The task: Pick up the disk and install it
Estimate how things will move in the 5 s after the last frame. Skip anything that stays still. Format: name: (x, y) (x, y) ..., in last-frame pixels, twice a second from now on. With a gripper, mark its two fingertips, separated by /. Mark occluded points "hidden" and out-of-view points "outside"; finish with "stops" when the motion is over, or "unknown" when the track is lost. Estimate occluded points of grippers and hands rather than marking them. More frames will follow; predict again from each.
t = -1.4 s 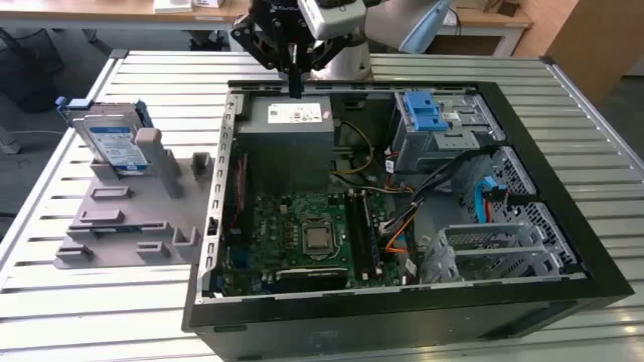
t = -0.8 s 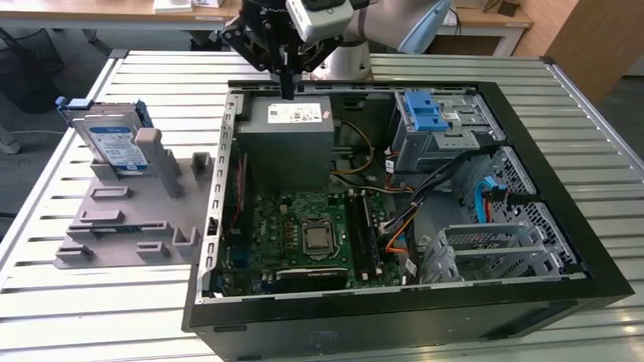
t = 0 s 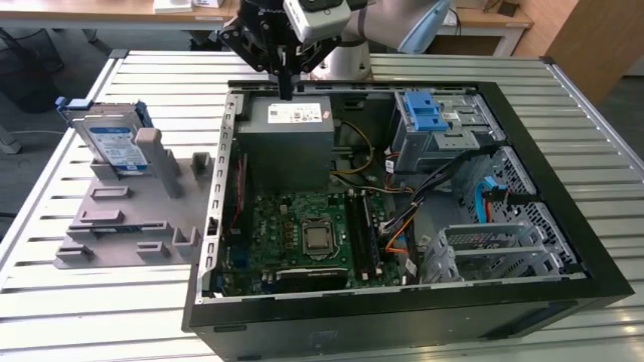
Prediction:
gripper: (288, 98)/(287, 98) (287, 99)/(287, 99) (284, 102)/(283, 102) (283, 102)/(283, 102) (282, 103)/(281, 103) (281, 104)/(280, 104) (279, 104)/(278, 104) (274, 104)/(273, 104) (268, 104)/(268, 104) (262, 103)/(262, 103) (254, 103)/(253, 103)

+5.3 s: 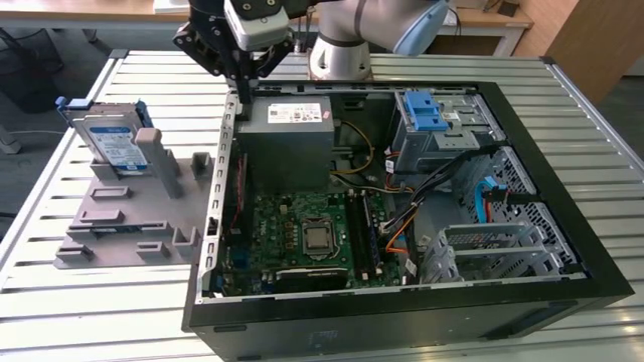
gripper: (249, 103)/(248, 103) (241, 103)/(240, 103) (234, 103)/(233, 103) (227, 103)/(227, 103) (221, 104)/(221, 104) (215, 104)/(214, 104) (208, 105)/(207, 105) (198, 105)/(198, 105) (190, 104)/(190, 104) (182, 102)/(181, 102) (171, 101)/(170, 101)

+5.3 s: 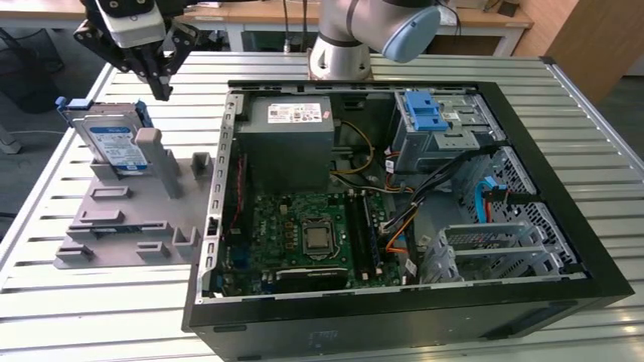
gripper: (166, 100)/(166, 100) (153, 98)/(153, 98) (142, 97)/(141, 97) (132, 97)/(131, 97) (123, 98)/(122, 98) (113, 98)/(113, 98) (103, 98)/(103, 98) (94, 98)/(93, 98) (84, 97)/(84, 97) (78, 97)/(78, 97) (78, 97)/(77, 97)

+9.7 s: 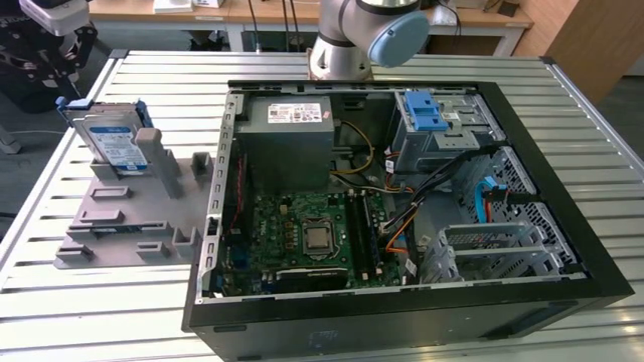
gripper: (76, 101)/(75, 101) (77, 101)/(76, 101) (78, 100)/(77, 101) (77, 101)/(77, 101) (77, 102)/(77, 102) (77, 103)/(77, 104) (77, 105)/(77, 105) (78, 105)/(77, 105) (78, 105)/(78, 105) (82, 103)/(75, 108) (87, 98)/(70, 114)

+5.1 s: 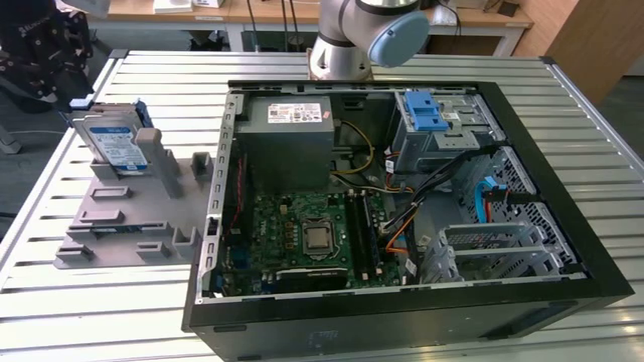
gripper: (87, 98)/(69, 114) (88, 98)/(69, 118) (89, 99)/(73, 119) (89, 100)/(75, 120) (89, 100)/(76, 120) (88, 100)/(75, 120) (88, 101)/(76, 120) (89, 102)/(78, 122) stops

